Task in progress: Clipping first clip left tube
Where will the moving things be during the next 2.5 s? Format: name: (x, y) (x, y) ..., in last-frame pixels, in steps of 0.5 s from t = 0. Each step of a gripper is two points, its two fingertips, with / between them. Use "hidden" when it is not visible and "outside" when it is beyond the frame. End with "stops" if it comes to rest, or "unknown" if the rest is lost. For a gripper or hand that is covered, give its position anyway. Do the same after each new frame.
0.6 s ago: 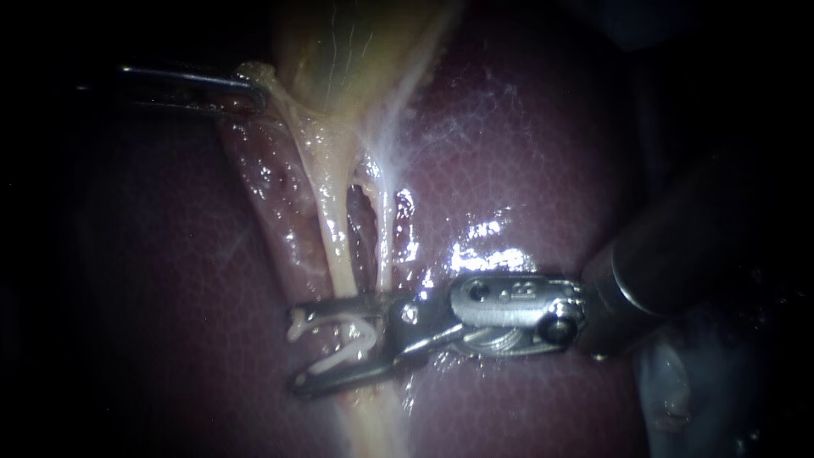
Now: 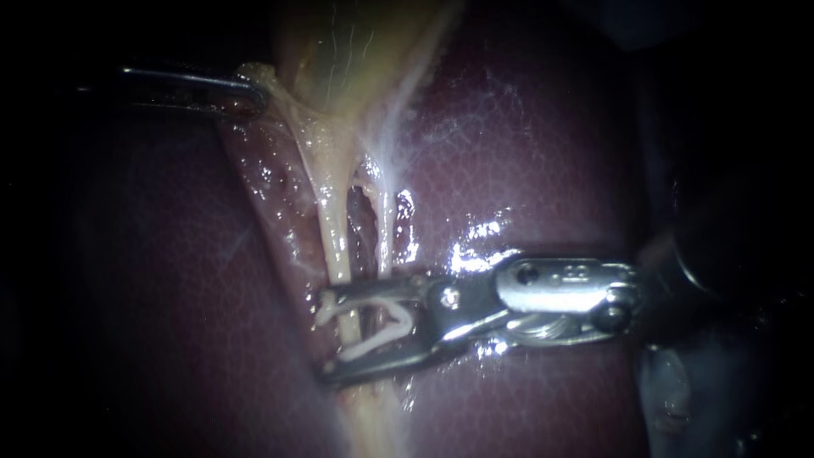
white surgical clip: (369, 323) (404, 314) (410, 293) (386, 304) (359, 324) (342, 347)
right gripper: (318, 296)/(322, 377) (357, 282)/(360, 365) (370, 267)/(366, 338) (346, 277)/(346, 346) (317, 306)/(324, 370) (293, 326)/(310, 397)

